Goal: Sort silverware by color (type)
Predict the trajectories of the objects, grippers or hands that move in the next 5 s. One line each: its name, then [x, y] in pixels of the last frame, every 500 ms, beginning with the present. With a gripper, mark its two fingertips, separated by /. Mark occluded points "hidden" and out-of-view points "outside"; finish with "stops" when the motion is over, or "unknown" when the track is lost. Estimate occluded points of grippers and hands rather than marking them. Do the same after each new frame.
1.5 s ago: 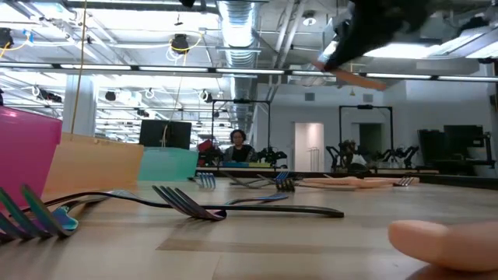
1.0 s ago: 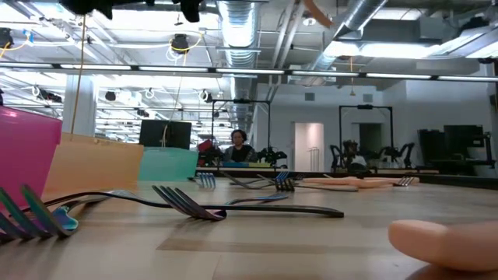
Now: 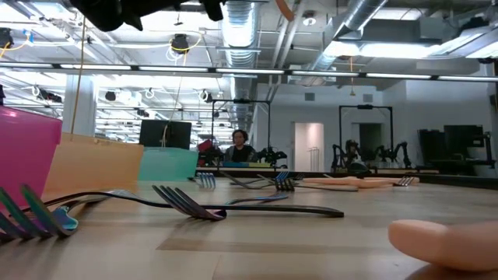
orange-handled fork: [280, 2] [280, 2] [279, 2] [278, 4] [266, 19] [212, 65] [142, 80] [82, 98] [56, 127] hidden hidden
robot's left gripper: outside outside outside outside outside [215, 48]/[216, 48] [154, 89]/[154, 88] [103, 92]/[103, 91] [75, 125]/[76, 125] [54, 150]/[55, 150] [48, 162]/[49, 162]
robot's right gripper: outside outside outside outside [274, 35]/[275, 41] [294, 67]/[293, 71] [299, 73]/[298, 77] [304, 83]/[302, 87] stops

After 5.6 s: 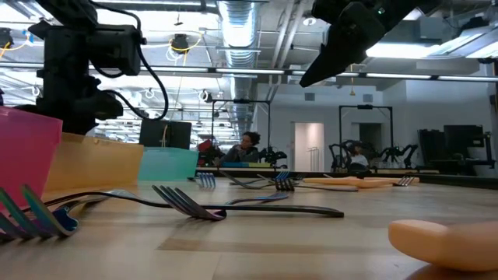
black fork: [307, 185] [307, 185] [307, 185] [307, 185] [307, 185] [307, 185] [307, 185] [307, 185] [307, 185] [306, 179] [303, 164]
black fork: [261, 184] [261, 184] [261, 184] [261, 184] [261, 184] [261, 184] [261, 184] [261, 184] [261, 184] [264, 184] [271, 186]
robot's left gripper: [66, 168]/[67, 168] [64, 176]/[64, 176] [64, 176]/[66, 176] [63, 174]/[71, 174] [64, 143]/[71, 142] [131, 88]/[138, 83] [146, 69]/[153, 63] [150, 65]/[156, 60] [156, 62]/[163, 56] stops
robot's right gripper: [303, 82]/[302, 85] [305, 84]/[303, 87] [307, 85]/[305, 88] [307, 85]/[305, 88] [302, 86]/[303, 90] [264, 87]/[270, 91] [218, 142]/[229, 145] [213, 152]/[226, 157] [214, 152]/[227, 155] [218, 163]/[227, 162] [242, 194]/[248, 190]

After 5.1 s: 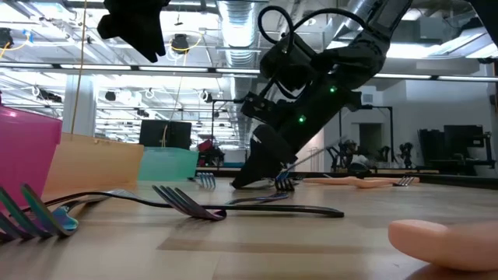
black fork: [302, 161] [311, 180] [311, 180] [313, 181] [315, 182] [297, 120] [277, 54] [263, 16] [257, 31] [256, 34] [256, 27]
orange-handled fork: [380, 184] [378, 183] [378, 183] [383, 183] [389, 183] stops
robot's left gripper: [156, 61]/[163, 56] [153, 72]/[160, 68] [161, 69]/[168, 65] [168, 66]/[174, 62] [168, 66]/[174, 62] [183, 63]/[190, 58] [229, 25]/[232, 13] [238, 9]/outside [247, 5]/outside outside outside
robot's right gripper: [245, 197]/[249, 192] [226, 135]/[231, 135] [291, 150]/[287, 145] [298, 198]/[292, 190] [296, 195]/[296, 195] [277, 130]/[277, 130] [260, 23]/[261, 24] outside/[241, 1] [235, 8]/[235, 9] [234, 10]/[235, 11] [233, 5]/[234, 6]

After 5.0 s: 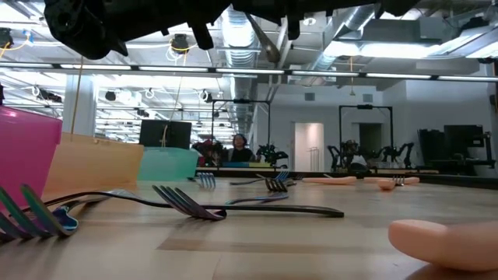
black fork: [256, 27] [255, 25] [252, 31] [224, 45] [196, 62] [169, 80] [151, 108] hidden hidden hidden hidden
robot's left gripper: outside outside [244, 3]/[244, 3] [227, 16]/[227, 16] [200, 51]/[200, 51] [178, 82]/[178, 82] [167, 103]/[167, 103] [160, 150]/[160, 150] [154, 164]/[154, 164] [156, 167]/[156, 168] [164, 151]/[165, 154]
robot's right gripper: [233, 5]/[234, 6] [233, 13]/[236, 20] [231, 13]/[238, 27] [236, 39]/[242, 49] [245, 65]/[251, 73] [248, 70]/[254, 77] [250, 74]/[255, 81] [249, 99]/[255, 103] [241, 108]/[248, 113] stops

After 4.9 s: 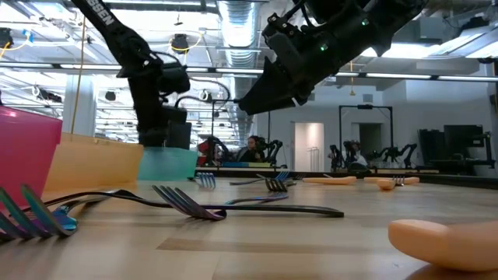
iridescent fork: [203, 180] [203, 180] [203, 180] [203, 180] [203, 180] [208, 180] [218, 180] [224, 180] [230, 180] [235, 180] [225, 180]
robot's left gripper: [161, 158]/[161, 161] [175, 112]/[177, 112] [196, 1]/outside outside outside outside outside outside outside outside outside
robot's right gripper: [241, 108]/[248, 113] [240, 106]/[248, 112] [225, 102]/[234, 109] [207, 148]/[220, 151] [194, 157]/[208, 157] [210, 183]/[218, 181] [221, 181]/[221, 181] [221, 127]/[221, 127] [223, 157]/[237, 154] [217, 188]/[233, 184] [228, 190]/[231, 190]

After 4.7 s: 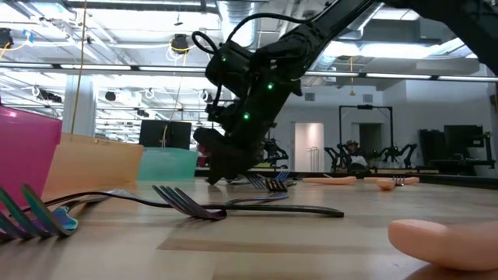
black fork: [279, 185] [288, 185] [330, 186] stops
iridescent fork: [237, 180] [223, 169] [232, 118] [260, 73] [283, 33] [290, 11] [295, 6] [293, 5] [291, 3] [292, 3] [292, 15]
robot's right gripper: [219, 189]/[235, 186] [228, 188]/[229, 188] [223, 119]/[224, 119] [249, 74]/[249, 75] outside outside outside outside outside outside outside

